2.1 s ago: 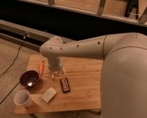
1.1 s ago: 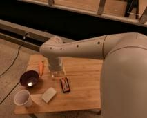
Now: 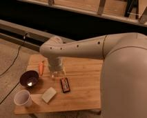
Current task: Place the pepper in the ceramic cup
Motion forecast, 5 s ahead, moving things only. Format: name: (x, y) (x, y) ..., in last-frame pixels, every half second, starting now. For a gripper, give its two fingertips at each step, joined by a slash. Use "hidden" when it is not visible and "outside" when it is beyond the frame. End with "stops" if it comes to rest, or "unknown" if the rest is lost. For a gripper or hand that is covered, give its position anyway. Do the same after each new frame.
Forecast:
robot's right gripper: (52, 78)/(66, 77) (52, 78)/(66, 77) (49, 76)/(64, 74) (41, 70)/(55, 66) (32, 63)/(45, 59) (29, 61)/(42, 57) (29, 60)/(42, 57) (33, 58)/(45, 56) (33, 58)/(45, 57) (34, 59)/(46, 57) (34, 62)/(46, 60)

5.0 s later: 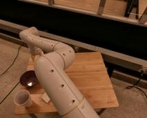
robot's right gripper: (34, 62)/(46, 60) (35, 64)/(46, 62) (34, 65)/(46, 63) (36, 67)/(47, 64) (38, 69)/(49, 67) (38, 69)/(49, 67) (38, 69)/(49, 67) (37, 69)/(47, 66) (38, 69)/(48, 66) (40, 68)/(44, 66) (40, 67)/(41, 66)

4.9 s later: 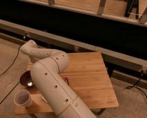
orange pepper: hidden hidden hidden hidden (32, 69) (30, 71) (30, 74) (30, 75) (29, 76) (30, 79) (31, 79)
robot's right gripper: (40, 67)/(41, 67) (39, 65)/(39, 64) (37, 62)/(38, 62) (34, 63)/(35, 62) (32, 65)/(32, 64) (30, 66)/(31, 66) (28, 69)/(30, 69) (28, 70)/(29, 69) (26, 71)/(27, 71) (26, 73)/(27, 73) (27, 74)/(28, 74)

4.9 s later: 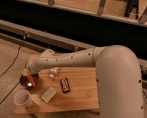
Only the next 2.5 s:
orange pepper: (31, 79) (30, 77) (27, 77) (24, 79) (21, 81) (18, 83)
robot's right gripper: (27, 75)/(28, 74) (25, 72)/(26, 71) (22, 72)/(23, 71) (18, 74)/(19, 73) (15, 77)/(16, 76) (11, 80)/(12, 79)

